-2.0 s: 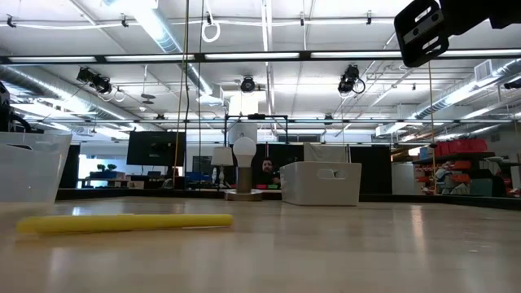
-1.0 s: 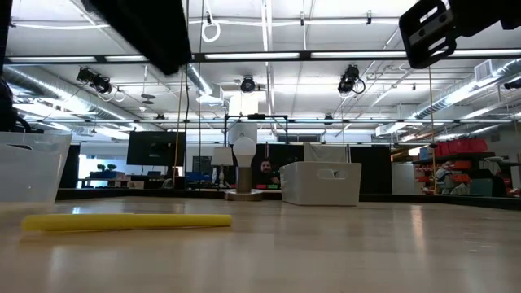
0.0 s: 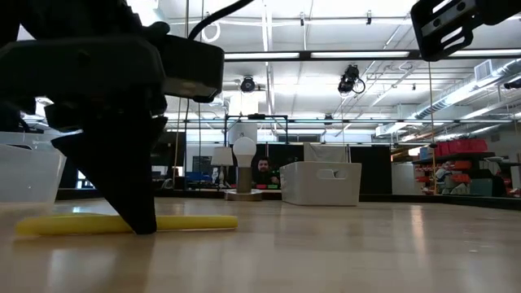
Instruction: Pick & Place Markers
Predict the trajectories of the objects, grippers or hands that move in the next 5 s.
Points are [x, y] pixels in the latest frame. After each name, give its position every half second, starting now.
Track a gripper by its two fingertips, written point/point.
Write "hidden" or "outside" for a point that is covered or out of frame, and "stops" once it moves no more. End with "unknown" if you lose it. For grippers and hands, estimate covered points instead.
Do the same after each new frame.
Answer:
yellow marker: [126, 225] [129, 210] [107, 128] [16, 42] hidden hidden hidden hidden hidden hidden hidden
white plastic bin: [29, 173] [29, 173] [29, 173] [29, 173] [29, 173] [29, 173] [29, 173] [24, 173] [8, 173] stops
robot's left gripper: [115, 262]/[112, 271] [136, 239]/[135, 242] [146, 123]/[144, 121] outside outside outside [96, 17]/outside outside outside [148, 114]/[149, 113] [391, 82]/[392, 81]

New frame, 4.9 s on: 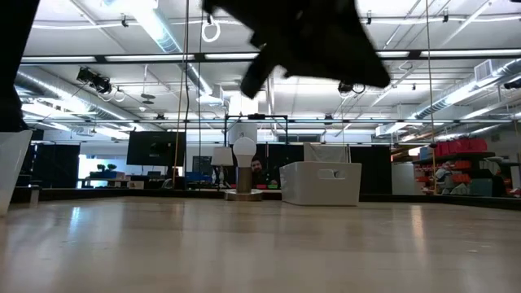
robot's left gripper: [378, 85]/[379, 85] [320, 74]/[321, 74] [235, 73]/[235, 72] [221, 91]/[221, 90] [220, 93]/[221, 92] [198, 92]/[198, 92] [160, 75]/[160, 75] [147, 85]/[147, 85] [150, 90]/[149, 87] stops
robot's right gripper: outside outside [427, 48]/[427, 48] [429, 79]/[429, 79] [429, 81]/[429, 81] [426, 89]/[424, 91] [426, 89]/[424, 90] [426, 89]/[424, 91] [426, 89]/[424, 91] [428, 75]/[427, 76] [428, 79]/[427, 81]

